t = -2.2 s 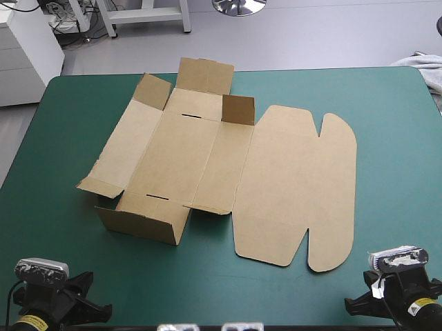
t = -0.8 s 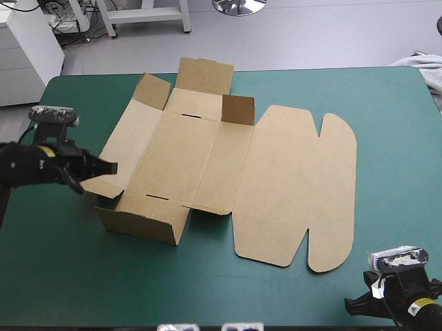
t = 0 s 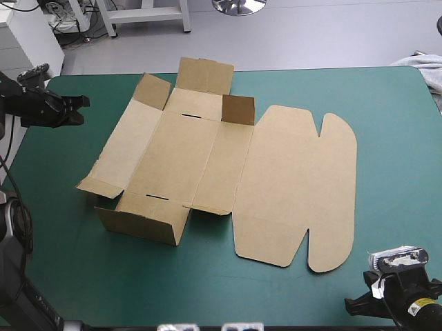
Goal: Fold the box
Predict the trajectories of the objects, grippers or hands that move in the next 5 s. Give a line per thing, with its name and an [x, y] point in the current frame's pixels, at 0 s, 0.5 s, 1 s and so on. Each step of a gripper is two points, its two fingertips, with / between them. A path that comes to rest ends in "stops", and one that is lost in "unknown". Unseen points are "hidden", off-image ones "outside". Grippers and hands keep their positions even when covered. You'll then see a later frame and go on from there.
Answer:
brown cardboard box: [230, 169] [230, 169] [230, 169] [230, 169] [231, 169] [234, 169] [235, 172] [236, 176] [250, 188] [267, 202] [284, 216]
left gripper: [89, 101]/[84, 120] [88, 117]/[86, 130] [96, 135]/[78, 141] [110, 155]/[92, 162] [133, 158]/[115, 158] [134, 158]/[127, 157] [142, 141]/[138, 141] [154, 120]/[150, 120] [177, 114]/[174, 116] [203, 111]/[201, 116] [229, 108]/[229, 117]
right gripper: [346, 305]/[365, 275] [346, 305]/[365, 275] [346, 305]/[365, 275] [346, 305]/[365, 275] [346, 305]/[365, 275] [347, 305]/[365, 275] [347, 305]/[365, 275] [347, 305]/[365, 275] [349, 295]/[369, 266] [353, 283]/[374, 254] [356, 271]/[378, 243]

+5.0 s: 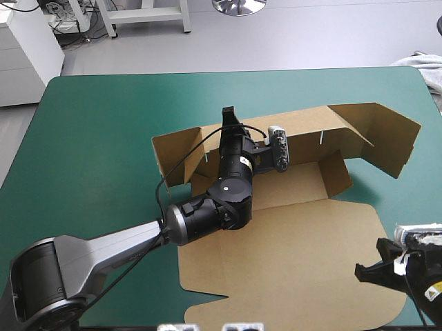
brown cardboard box: [285, 216] [285, 218] [285, 219] [284, 219] [280, 219] [275, 222] [273, 223] [273, 223] [268, 226] [267, 226] [271, 225]
left gripper: [229, 108]/[229, 117] [232, 117]/[232, 125] [233, 119]/[233, 126] [232, 119]/[232, 126] [229, 119]/[229, 126] [229, 119]/[229, 126] [234, 119]/[234, 127] stops
right gripper: [356, 271]/[378, 243] [357, 176]/[381, 160] [345, 101]/[367, 100] [332, 84]/[348, 94] [328, 96]/[343, 108] [335, 120]/[346, 131] [337, 146]/[344, 153] [337, 162]/[341, 152] [335, 170]/[343, 183] [329, 169]/[340, 180] [326, 157]/[334, 169]

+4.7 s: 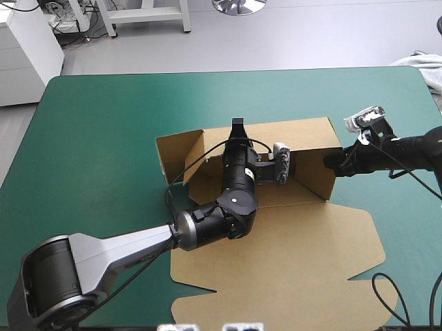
brown cardboard box: [267, 226] [275, 224] [277, 223] [283, 221] [282, 221] [276, 221] [265, 221] [256, 222] [254, 231] [253, 236] [253, 237]
left gripper: [238, 119]/[238, 126] [236, 119]/[236, 127] [255, 118]/[248, 129] [291, 146]/[277, 151] [283, 133]/[238, 134] [238, 126]/[187, 120] [168, 124]/[127, 110] [107, 124]/[75, 104] [98, 129]/[67, 114] [96, 133]/[66, 121] [100, 139]/[71, 127]
right gripper: [324, 161]/[335, 172] [327, 152]/[332, 165] [331, 152]/[332, 159] [331, 153]/[332, 158] [331, 153]/[332, 157] [323, 149]/[326, 154] [311, 143]/[316, 148] [298, 139]/[306, 145] [284, 144]/[291, 150] [275, 141]/[282, 147] [275, 105]/[288, 111]

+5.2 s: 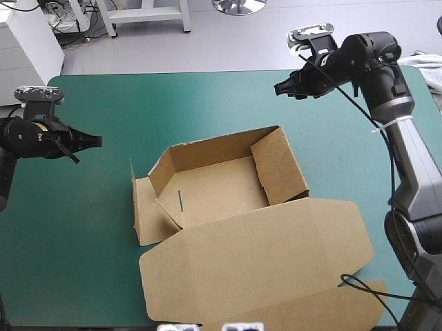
brown cardboard box: [253, 237] [253, 237] [253, 237] [253, 236] [249, 222] [237, 183] [233, 173] [229, 176] [223, 181] [220, 190] [214, 195]
left gripper: [102, 141]/[73, 130] [104, 147]/[75, 138] [108, 146]/[79, 138] [108, 140]/[83, 139] [106, 125]/[91, 134] [105, 110]/[100, 115] [125, 107]/[123, 111] [137, 111]/[136, 115] [141, 114]/[140, 118] [141, 114]/[140, 119] [144, 122]/[142, 126]
right gripper: [276, 90]/[291, 95] [279, 131]/[291, 139] [277, 154]/[288, 162] [280, 166]/[288, 165] [287, 152]/[293, 153] [303, 113]/[307, 117] [301, 100]/[305, 104] [288, 98]/[294, 103] [275, 100]/[283, 105] [263, 104]/[271, 110] [253, 110]/[262, 114]

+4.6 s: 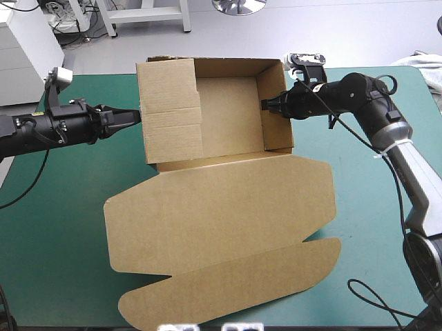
brown cardboard box: [220, 191] [213, 196] [207, 200] [212, 213] [217, 227] [221, 237] [220, 237] [221, 237] stops
left gripper: [141, 114]/[139, 119] [144, 123]/[142, 127] [147, 132]/[145, 136] [153, 148]/[150, 151] [160, 164]/[154, 166] [165, 177]/[159, 177] [170, 179]/[159, 178] [175, 180]/[157, 177] [175, 164]/[155, 164] [160, 129]/[142, 130] [115, 125]/[97, 104]
right gripper: [262, 105]/[270, 110] [252, 110]/[261, 115] [242, 116]/[253, 120] [253, 136]/[262, 139] [264, 157]/[272, 157] [273, 173]/[279, 173] [271, 176]/[281, 175] [273, 175]/[288, 172] [273, 157]/[290, 156] [265, 126]/[284, 130] [265, 105]/[290, 114]

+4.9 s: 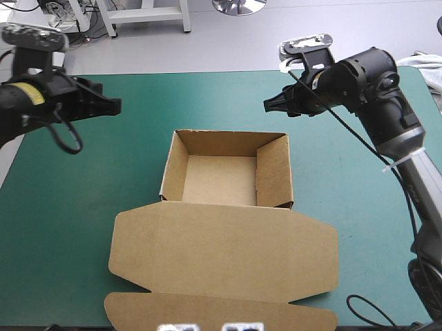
brown cardboard box: [224, 236] [224, 236] [224, 236] [224, 236] [224, 236] [227, 236] [251, 236] [300, 219] [349, 202] [373, 195] [371, 196]
left gripper: [120, 106]/[102, 88] [94, 196]/[79, 163] [76, 279]/[64, 234] [93, 311]/[81, 271] stops
right gripper: [265, 105]/[289, 114] [266, 105]/[290, 114] [266, 109]/[290, 119] [267, 140]/[289, 145] [279, 170]/[295, 167] [280, 174]/[287, 173] [286, 163]/[292, 161] [347, 153]/[351, 152] [409, 143]/[410, 143] [441, 144]/[441, 145] [441, 144]/[441, 146]

